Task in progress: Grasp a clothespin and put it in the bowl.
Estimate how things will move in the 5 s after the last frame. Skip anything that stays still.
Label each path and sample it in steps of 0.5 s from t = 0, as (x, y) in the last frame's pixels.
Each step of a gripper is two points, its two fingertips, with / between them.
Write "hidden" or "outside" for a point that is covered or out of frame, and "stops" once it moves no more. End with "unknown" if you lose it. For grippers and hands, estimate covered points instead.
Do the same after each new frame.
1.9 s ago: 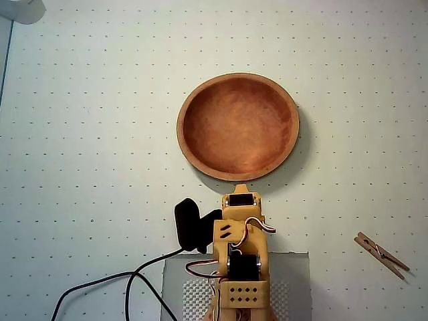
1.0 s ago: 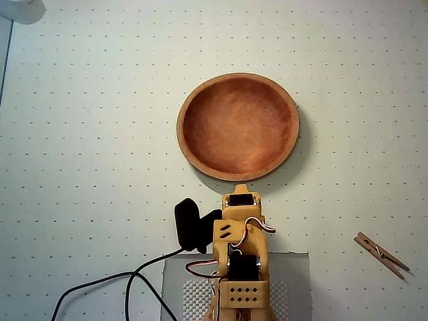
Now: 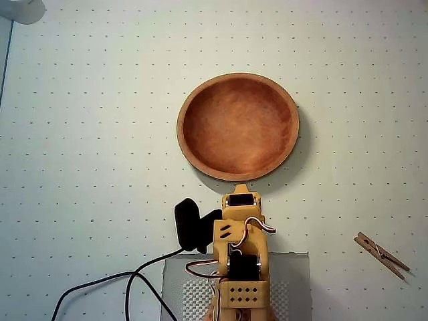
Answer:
gripper: (241, 183)/(241, 183) (245, 165)/(245, 165) (254, 163)/(254, 163) (307, 189)/(307, 189) (342, 225)/(342, 225) (340, 253)/(340, 253) (357, 238)/(357, 238) (382, 199)/(382, 199) (409, 218)/(409, 218) (427, 255)/(427, 255) outside

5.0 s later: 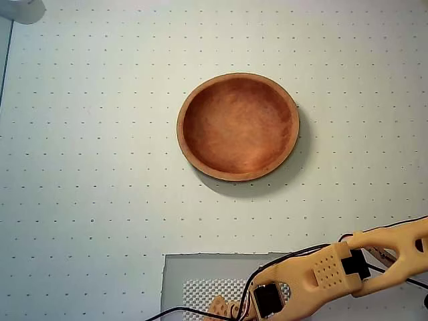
gripper: outside (421, 238)/(421, 238) (412, 240)/(412, 240) (399, 241)/(399, 239) (400, 241)/(405, 195) (404, 249)/(427, 200) (403, 266)/outside (394, 274)/(427, 238) (391, 276)/(423, 241) (390, 272)/(405, 255) (389, 272)/(394, 267)

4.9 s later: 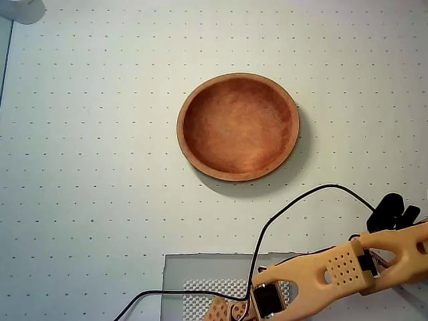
wooden clothespin: (378, 260) (374, 233) hidden hidden hidden hidden hidden hidden hidden hidden hidden
gripper: (389, 272)/(394, 267) (389, 250)/(393, 243) (393, 166)/(392, 156) (347, 125)/(339, 118) (259, 133)/(249, 129) (247, 132)/(236, 132) (254, 148)/(245, 147) (255, 130)/(246, 129) (243, 111)/(234, 110) (230, 123)/(221, 123) (241, 126)/(225, 125)

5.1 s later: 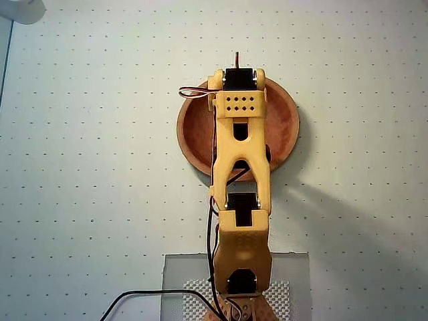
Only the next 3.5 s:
gripper: (242, 121)/(228, 121) (245, 91)/(245, 91) (245, 87)/(245, 87) (242, 127)/(242, 127) (249, 149)/(249, 149) (246, 164)/(246, 164) (245, 179)/(245, 179) (245, 182)/(245, 182)

